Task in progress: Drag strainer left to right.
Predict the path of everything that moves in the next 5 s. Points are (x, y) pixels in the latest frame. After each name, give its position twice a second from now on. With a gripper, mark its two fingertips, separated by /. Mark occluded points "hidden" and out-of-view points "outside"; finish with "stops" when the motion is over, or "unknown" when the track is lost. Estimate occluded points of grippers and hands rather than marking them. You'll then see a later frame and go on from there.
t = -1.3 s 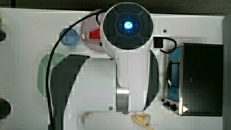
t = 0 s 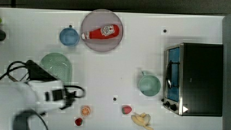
green oval strainer: (55, 75) (55, 75) (55, 75) (55, 75) (55, 75) (67, 77) (82, 78) (97, 78) (107, 78) (115, 79) (122, 79)
gripper: (69, 94)/(50, 79) (49, 92)/(36, 77) (53, 85)/(50, 69) (65, 87)/(64, 72) (66, 82)/(65, 68) (75, 82)/(75, 67) (94, 85)/(96, 71) (106, 85)/(107, 71) (120, 88)/(122, 74) (128, 86)/(129, 72) (133, 87)/(132, 72)

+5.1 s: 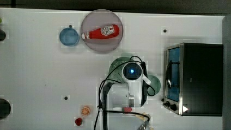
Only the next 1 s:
gripper: (134, 87)/(132, 73) (133, 80)/(126, 63) (138, 90)/(122, 68)

